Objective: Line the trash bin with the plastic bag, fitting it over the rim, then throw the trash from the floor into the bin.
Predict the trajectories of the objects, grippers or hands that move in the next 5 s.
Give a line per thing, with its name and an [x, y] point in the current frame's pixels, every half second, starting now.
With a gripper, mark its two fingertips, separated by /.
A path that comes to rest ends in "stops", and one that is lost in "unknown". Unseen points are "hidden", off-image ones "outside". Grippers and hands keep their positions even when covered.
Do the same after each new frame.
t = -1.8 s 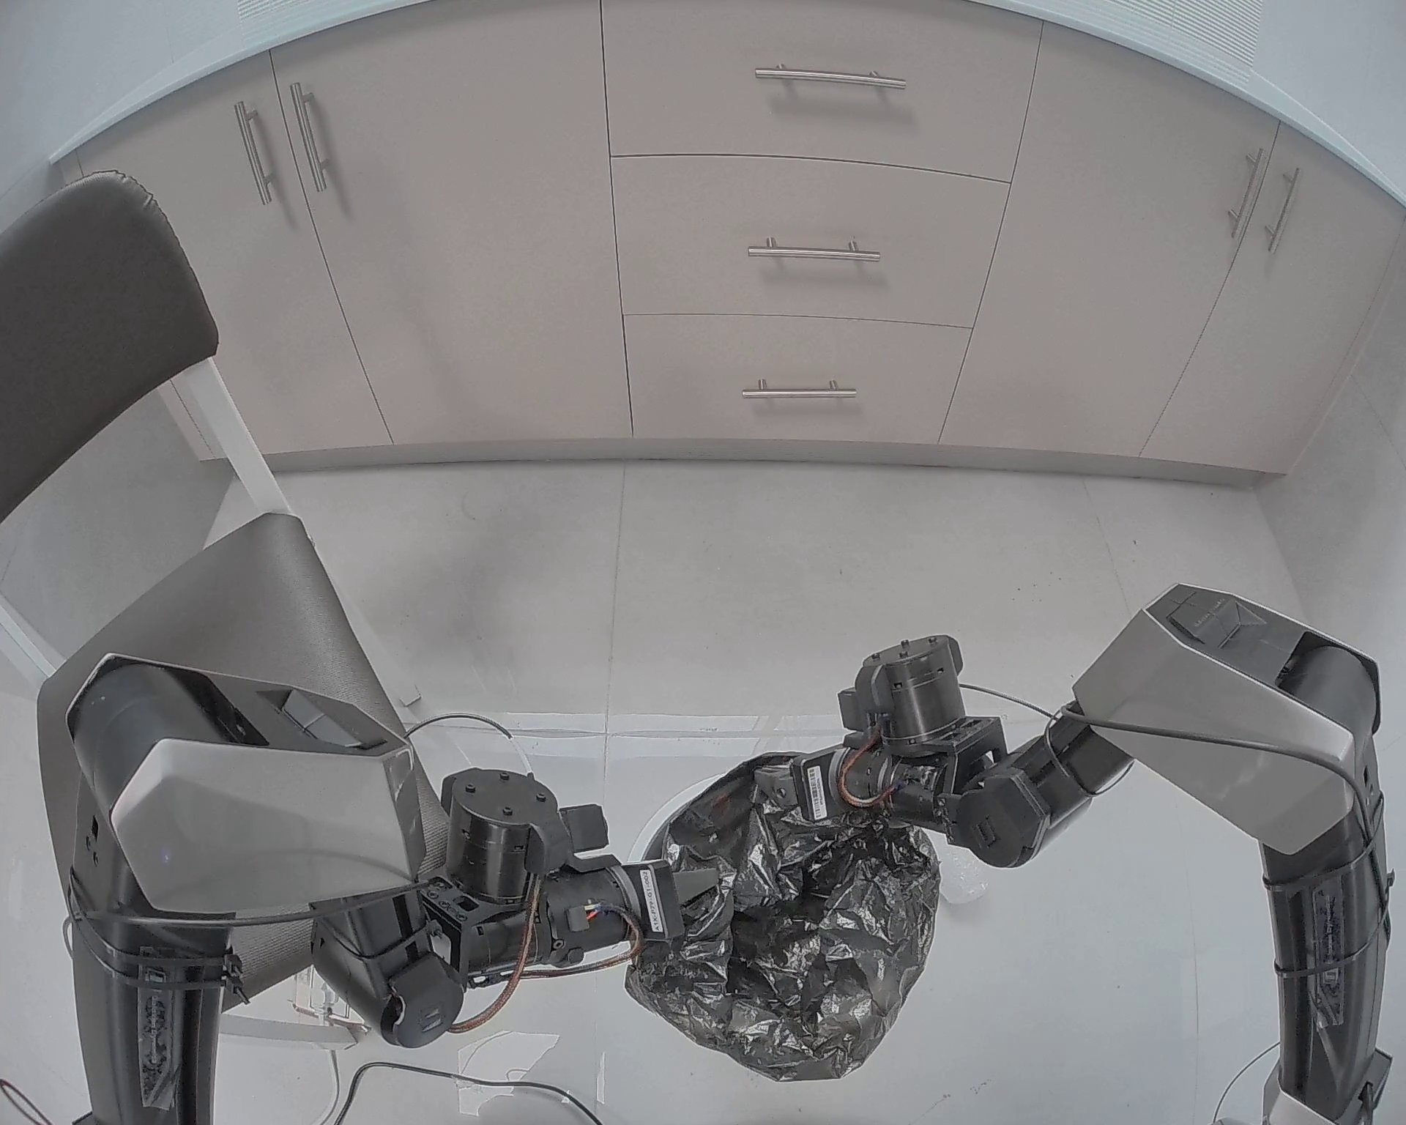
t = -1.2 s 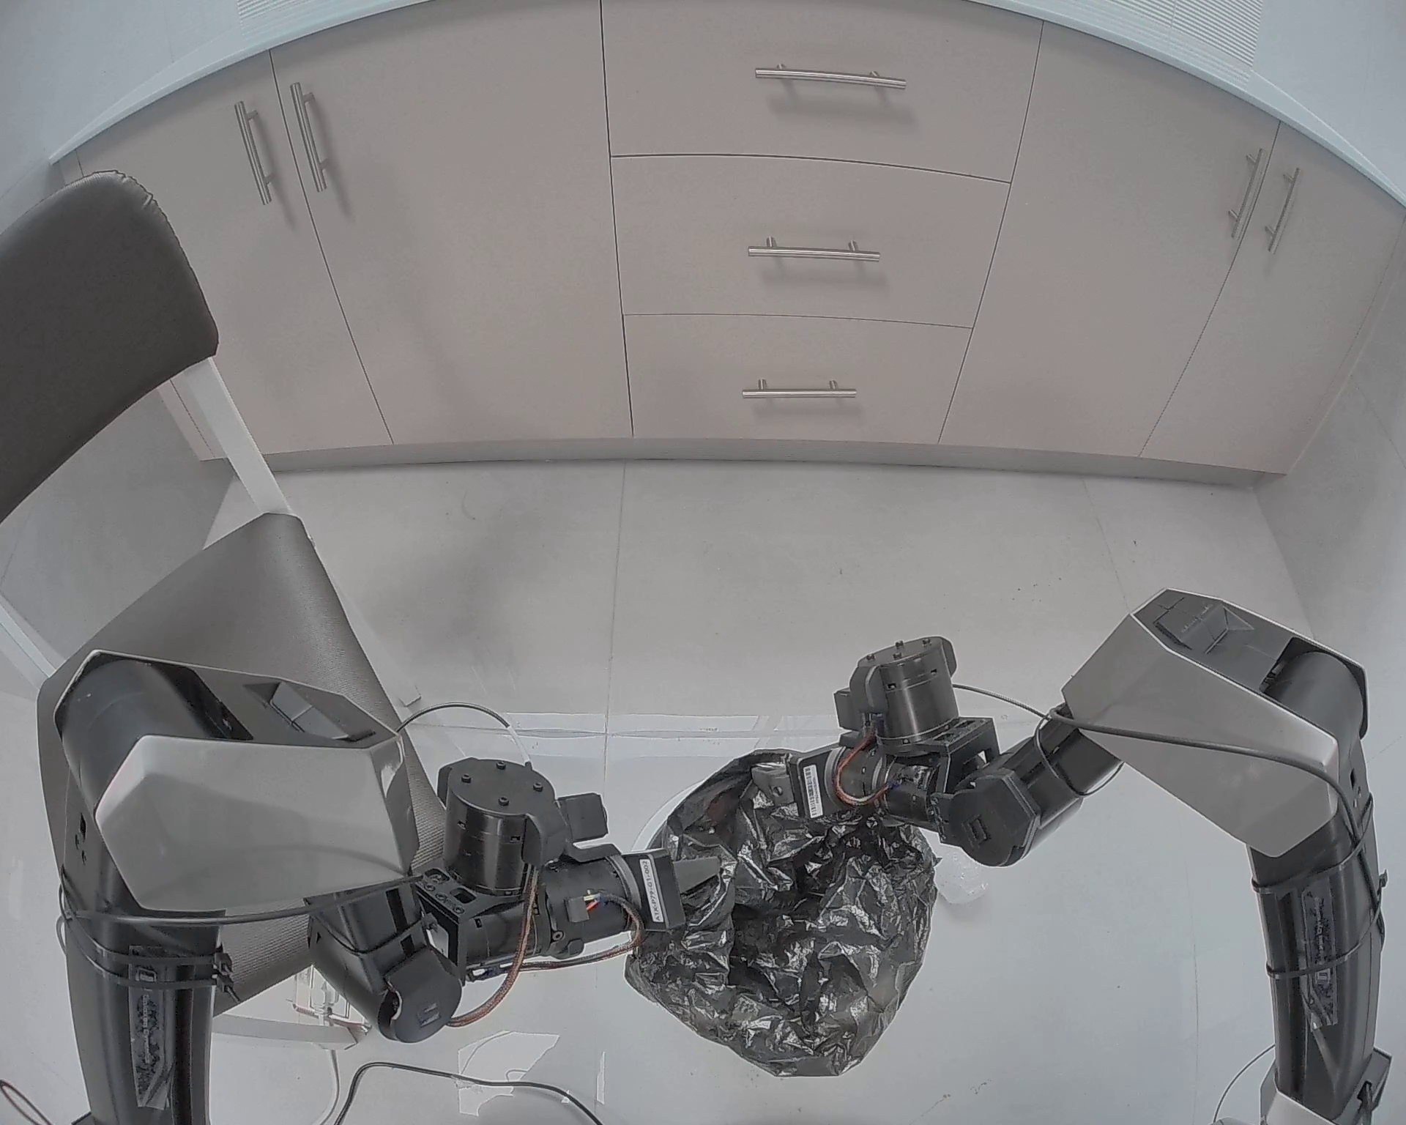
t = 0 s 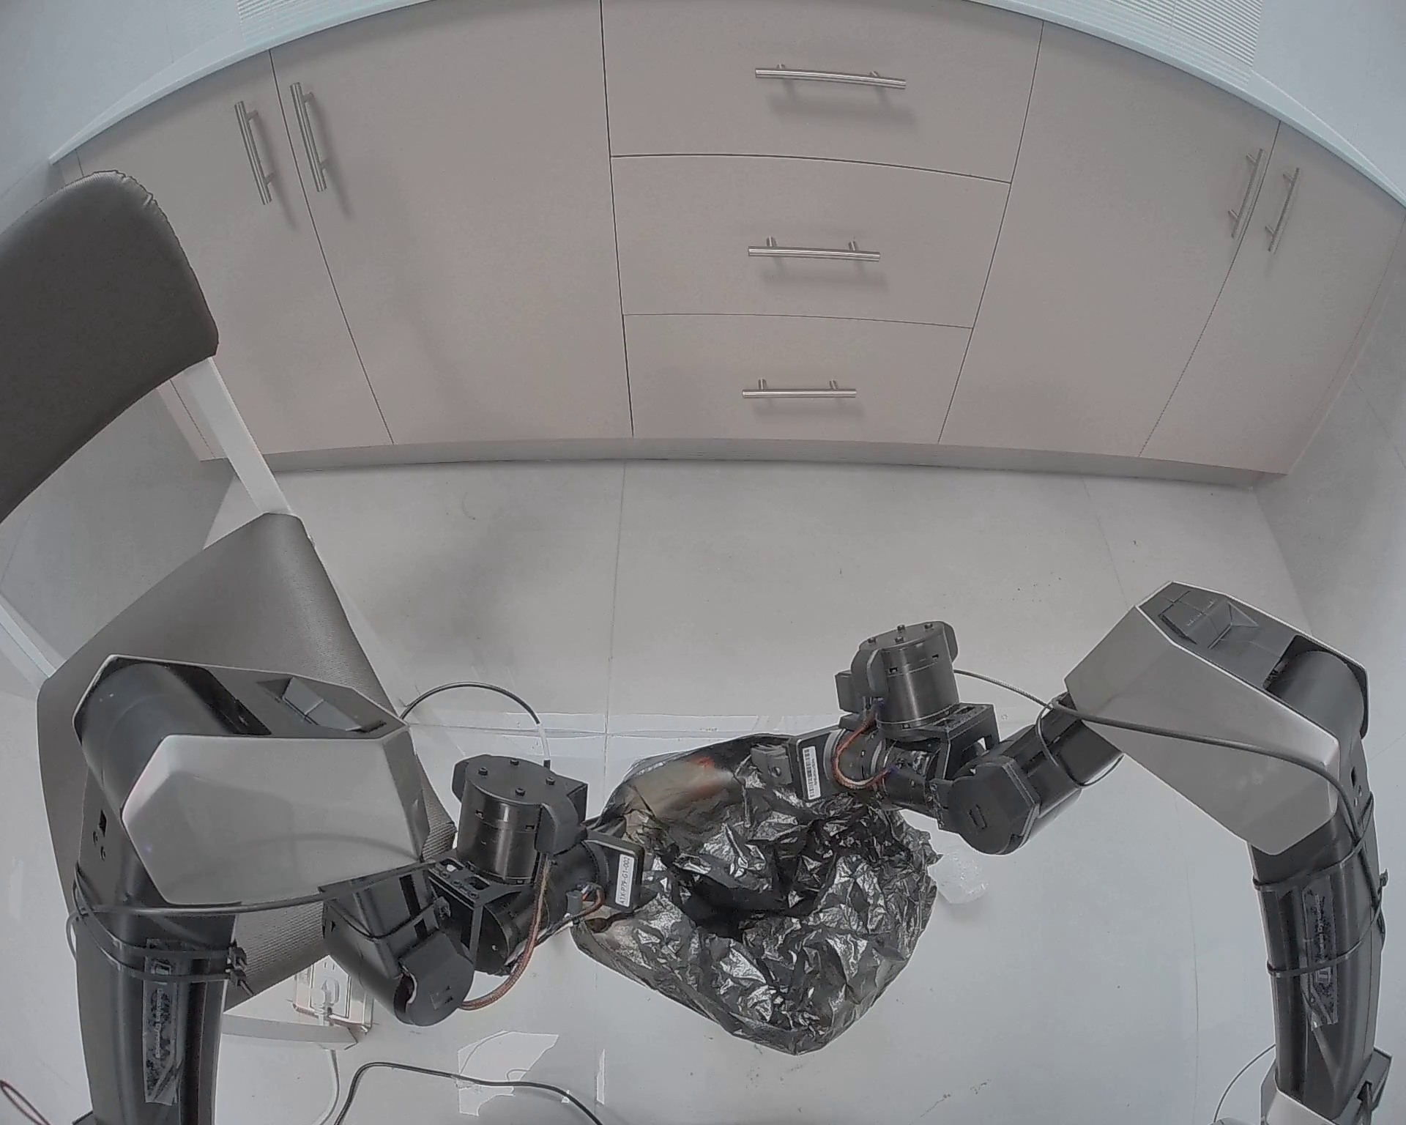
robot's left gripper: [617, 821]/[621, 822] [620, 828]/[625, 830] [595, 819]/[649, 834] [565, 808]/[670, 837] [572, 827]/[677, 859] [574, 829]/[680, 861] [579, 836]/[684, 869] stops
robot's right gripper: [762, 749]/[855, 723] [761, 750]/[854, 724] [761, 750]/[854, 724] [762, 742]/[855, 716] [782, 790]/[875, 760] [841, 852]/[934, 818] [905, 866]/[995, 837] [906, 848]/[993, 823] [891, 857]/[976, 831] [892, 830]/[981, 801] [846, 769]/[937, 743]

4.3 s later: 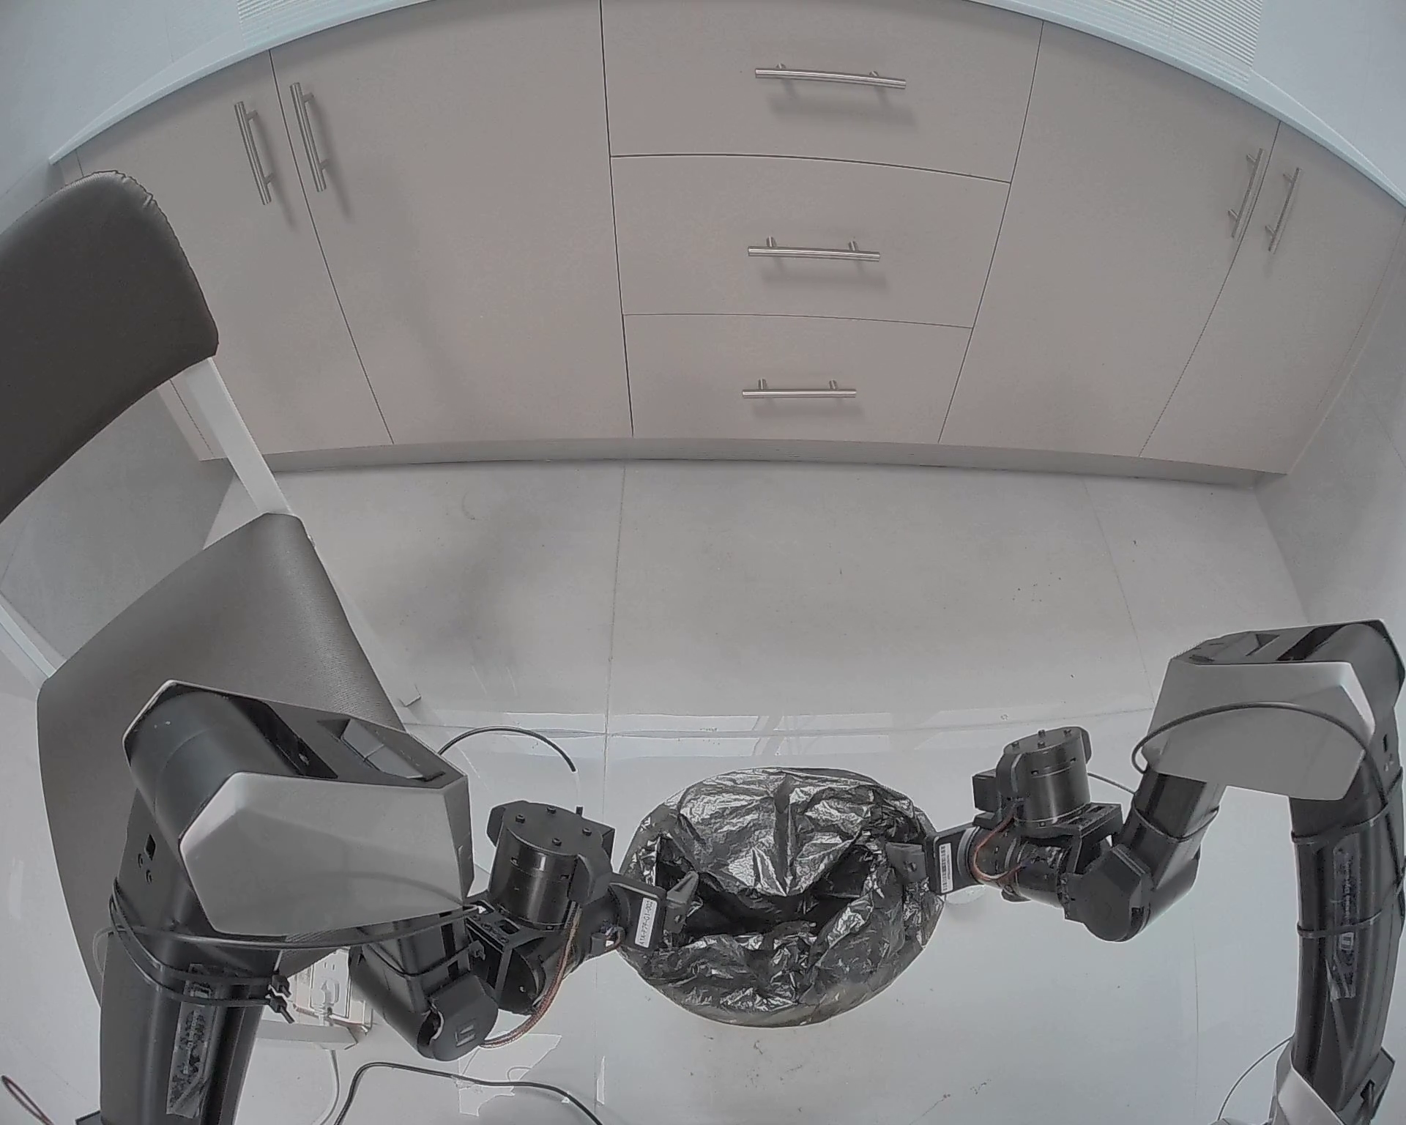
black plastic bag: [780, 894] [782, 894] [784, 894] [788, 891] [789, 886] [787, 873] [778, 858] [758, 849] stops
round trash bin: [780, 894] [781, 894] [782, 894] [786, 891] [787, 886] [785, 875] [775, 860] [757, 852] stops
robot's right gripper: [895, 845]/[981, 819] [869, 792]/[959, 763] [820, 780]/[909, 752] [810, 788]/[896, 762] [809, 790]/[893, 765] [822, 791]/[906, 765] [845, 792]/[930, 762] [818, 792]/[906, 758] [793, 837]/[889, 792] [786, 910]/[879, 849] [771, 933]/[861, 871]

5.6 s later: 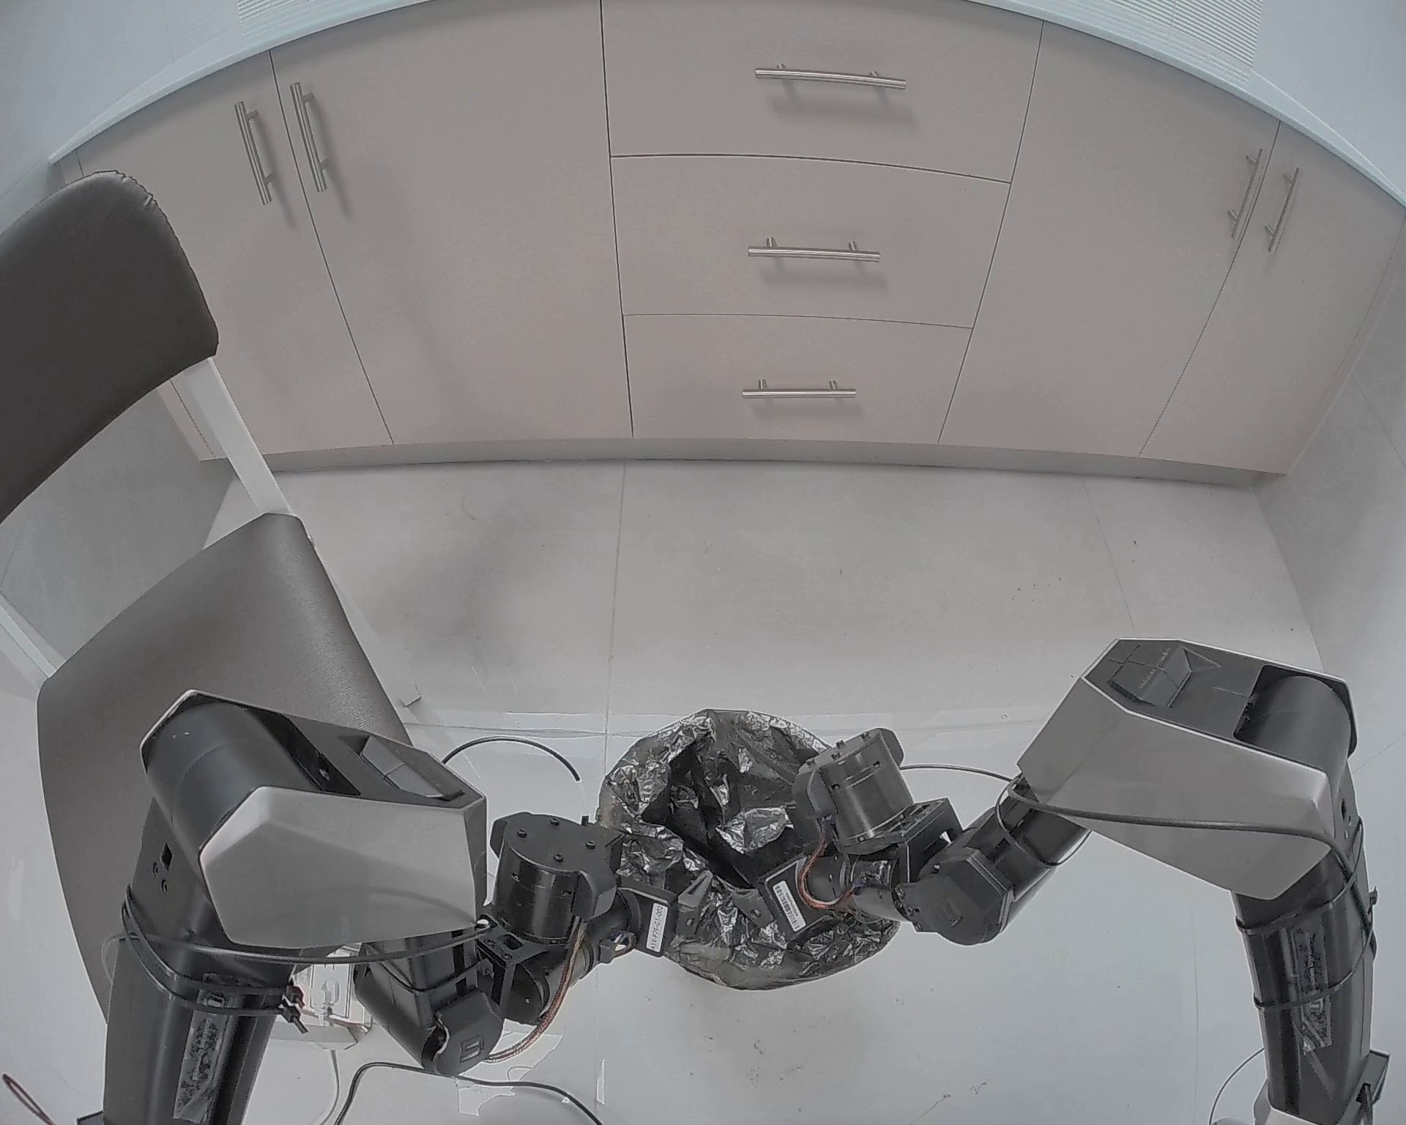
black plastic bag: [751, 848] [761, 859] [768, 867] [771, 870] [773, 870] [778, 868] [784, 865] [777, 860] stops
round trash bin: [753, 850] [762, 861] [768, 869] [771, 872] [771, 872] [776, 870] [782, 867] [775, 862] stops
robot's left gripper: [598, 842]/[703, 877] [599, 841]/[704, 877] [599, 842]/[704, 877] [599, 842]/[704, 877] [606, 839]/[713, 870] [610, 838]/[719, 870] [611, 838]/[720, 870] [611, 840]/[720, 870] [585, 764]/[706, 779] [463, 747]/[584, 757] [479, 746]/[599, 755]
robot's right gripper: [744, 890]/[832, 836] [745, 857]/[832, 810] [742, 879]/[827, 830] [732, 888]/[817, 837] [736, 851]/[834, 801] [729, 848]/[825, 804] [762, 851]/[850, 816] [755, 857]/[845, 820] [757, 767]/[860, 734] [942, 653]/[1027, 650] [949, 746]/[1027, 743]

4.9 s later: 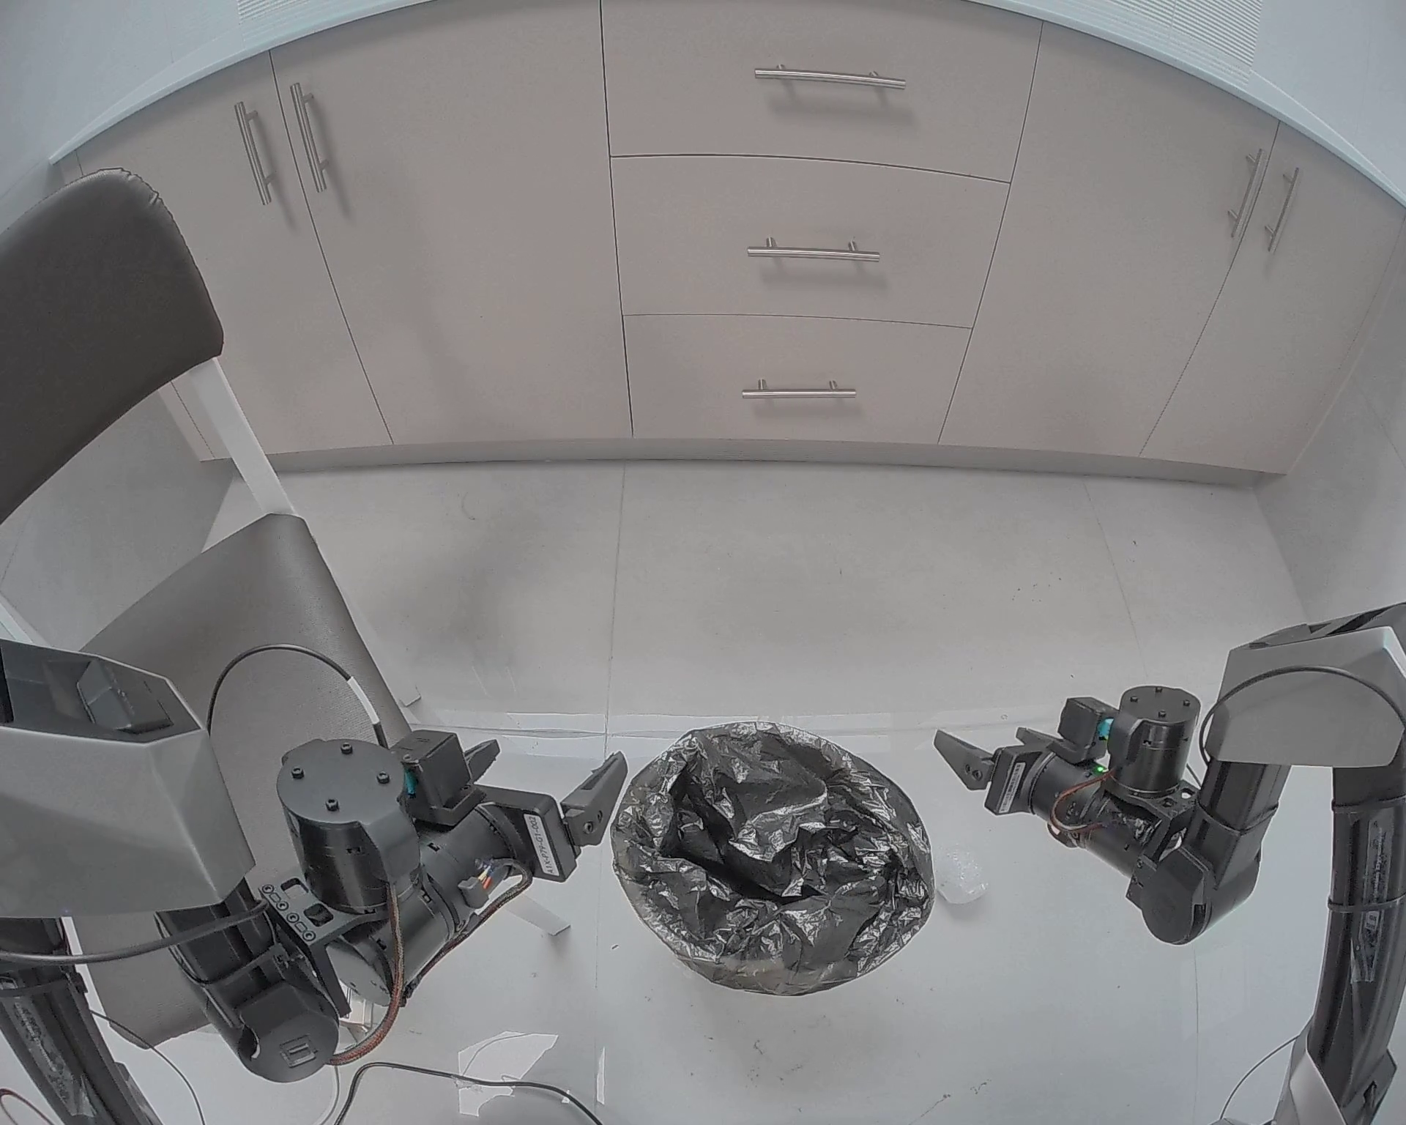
robot's left gripper: [487, 752]/[607, 761] [332, 730]/[452, 727] [144, 780]/[249, 772] [67, 917]/[156, 929] [21, 932]/[98, 937] outside/[80, 938] [13, 920]/[113, 952] [7, 931]/[105, 951] stops
robot's right gripper: [945, 735]/[1024, 731] [957, 754]/[1031, 756] [961, 706]/[1037, 715] [954, 633]/[1031, 640] [935, 643]/[1011, 643] [926, 721]/[1001, 716] [920, 758]/[994, 747] [922, 842]/[994, 824] [923, 861]/[995, 841] [924, 866]/[983, 847] [953, 862]/[959, 860]

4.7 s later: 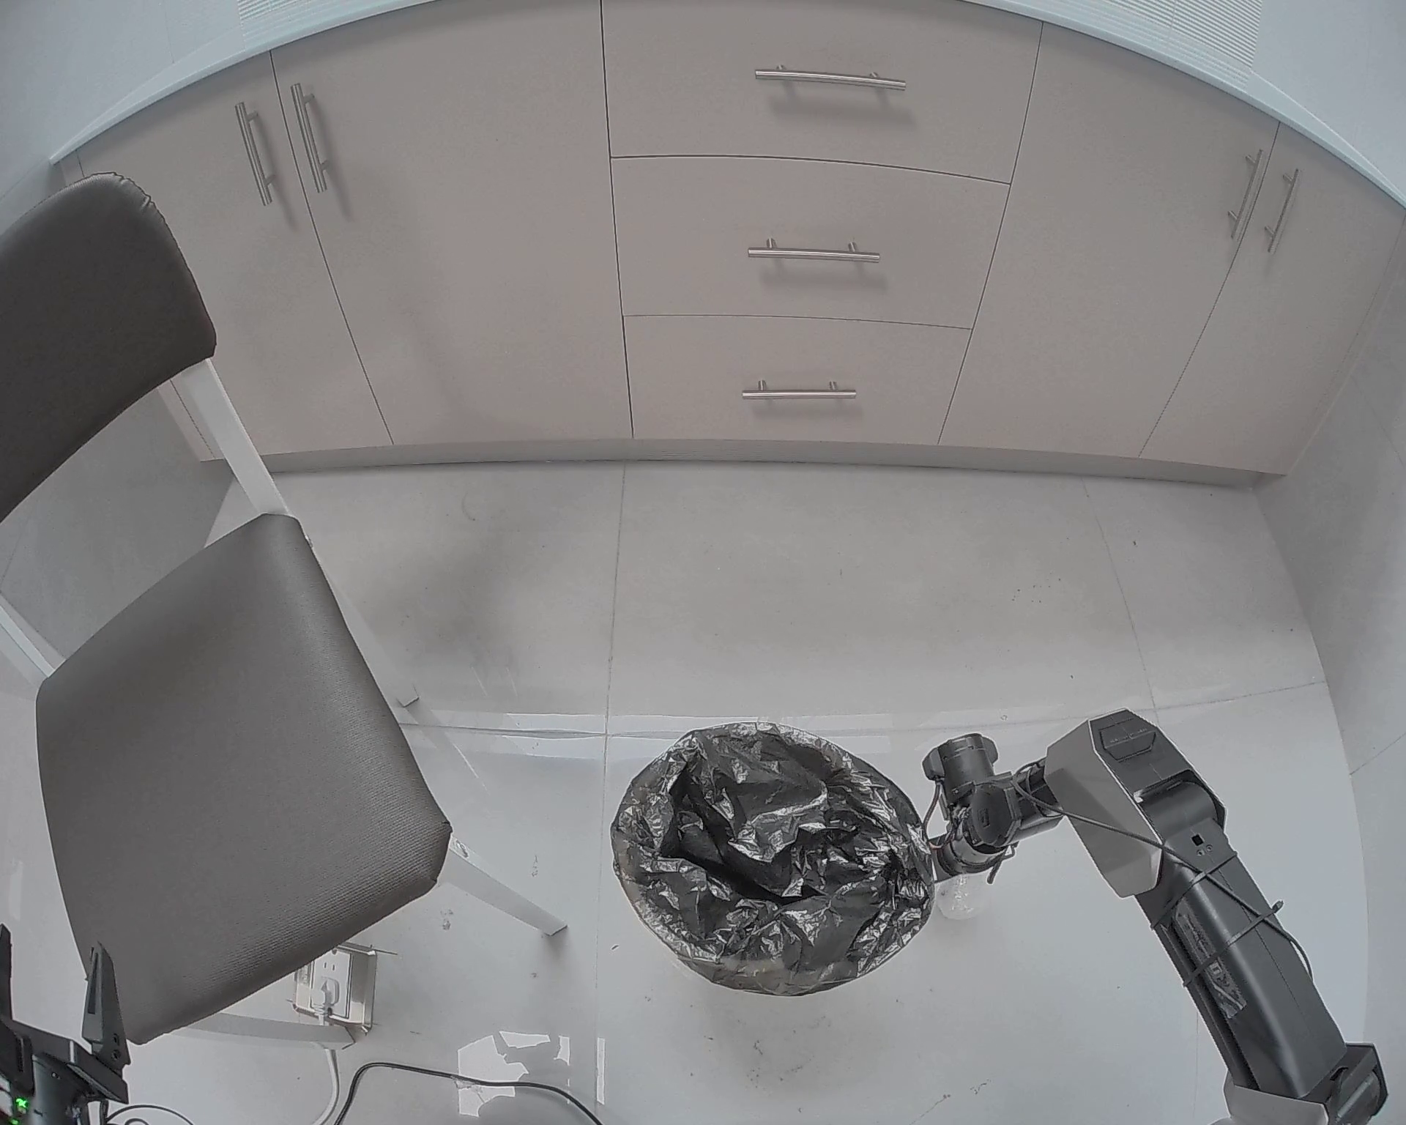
crumpled white trash: [958, 890] [958, 892] [956, 894] [955, 895] [954, 896] [966, 892] [996, 881] [1018, 825] [1007, 758] [943, 741] [860, 755]
robot's left gripper: [7, 933]/[99, 948] [7, 933]/[99, 949] [6, 933]/[98, 948] [6, 933]/[97, 948] [6, 933]/[98, 948] [6, 933]/[96, 948] [7, 934]/[95, 947] [21, 935]/[107, 951] [55, 938]/[137, 972] [42, 935]/[103, 947] [38, 937]/[88, 936]
robot's right gripper: [950, 862]/[961, 859] [952, 862]/[959, 859] [921, 876]/[992, 852] [919, 896]/[990, 867] [949, 883]/[961, 879] [959, 887]/[971, 882] [996, 916]/[1009, 910] [1009, 815]/[1023, 811] [1002, 735]/[1017, 730] [945, 701]/[961, 695] [846, 722]/[863, 714]

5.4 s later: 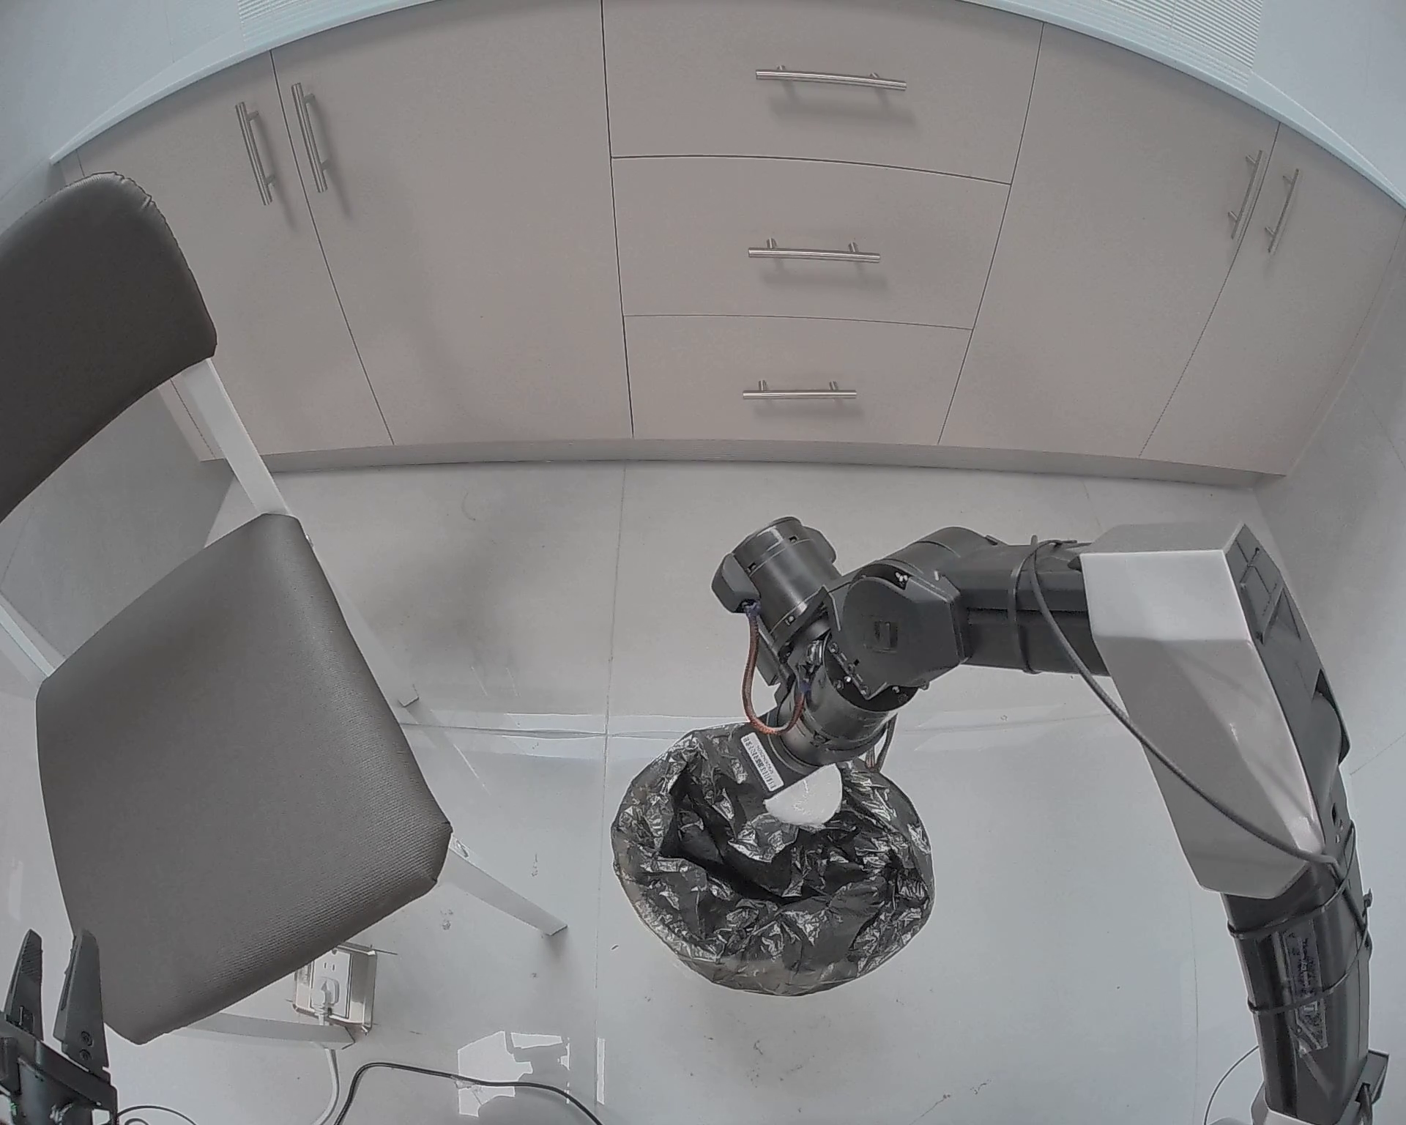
crumpled white trash: [804, 789] [780, 815] [774, 825] [755, 852] [743, 873] stops
robot's left gripper: [35, 937]/[85, 935] [35, 937]/[85, 935] [35, 937]/[85, 934] [34, 937]/[85, 934] [34, 935]/[91, 939] [42, 939]/[127, 968] [60, 944]/[160, 995] stops
robot's right gripper: [784, 759]/[801, 749] [755, 786]/[773, 775] [749, 798]/[766, 787] [710, 824]/[803, 767] [742, 812]/[842, 751] [869, 742]/[982, 681] [1121, 626]/[1226, 562] outside outside stops

